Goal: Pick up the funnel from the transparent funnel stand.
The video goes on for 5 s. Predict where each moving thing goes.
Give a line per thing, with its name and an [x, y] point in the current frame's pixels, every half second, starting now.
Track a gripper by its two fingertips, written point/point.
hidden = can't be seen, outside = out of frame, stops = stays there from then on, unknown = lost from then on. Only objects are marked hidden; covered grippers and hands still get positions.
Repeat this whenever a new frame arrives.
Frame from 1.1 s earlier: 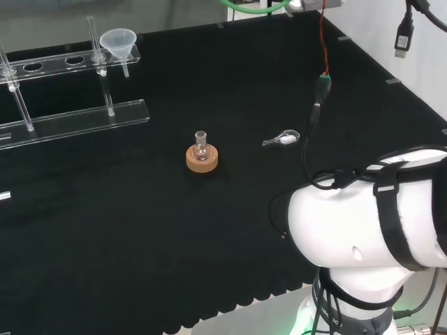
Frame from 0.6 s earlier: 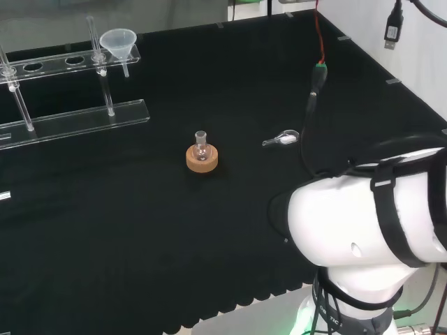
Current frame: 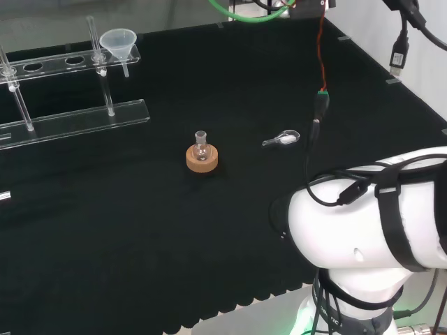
translucent plastic funnel: [119, 46] [119, 46] [119, 46] [119, 46] [119, 46] [119, 46] [119, 46] [118, 49] [117, 52] [112, 55] [115, 59]
robot gripper: outside outside outside outside [92, 20]/[115, 1] [92, 31]/[115, 10] [96, 43]/[117, 20] [95, 52]/[115, 28] [93, 60]/[112, 34] [88, 66]/[108, 39] [91, 71]/[107, 44]

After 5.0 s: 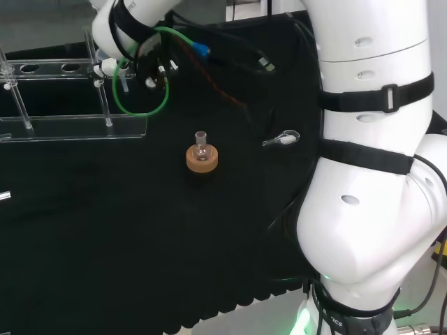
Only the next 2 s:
transparent funnel stand: [64, 103] [68, 101] [71, 101] [73, 100] [75, 100]

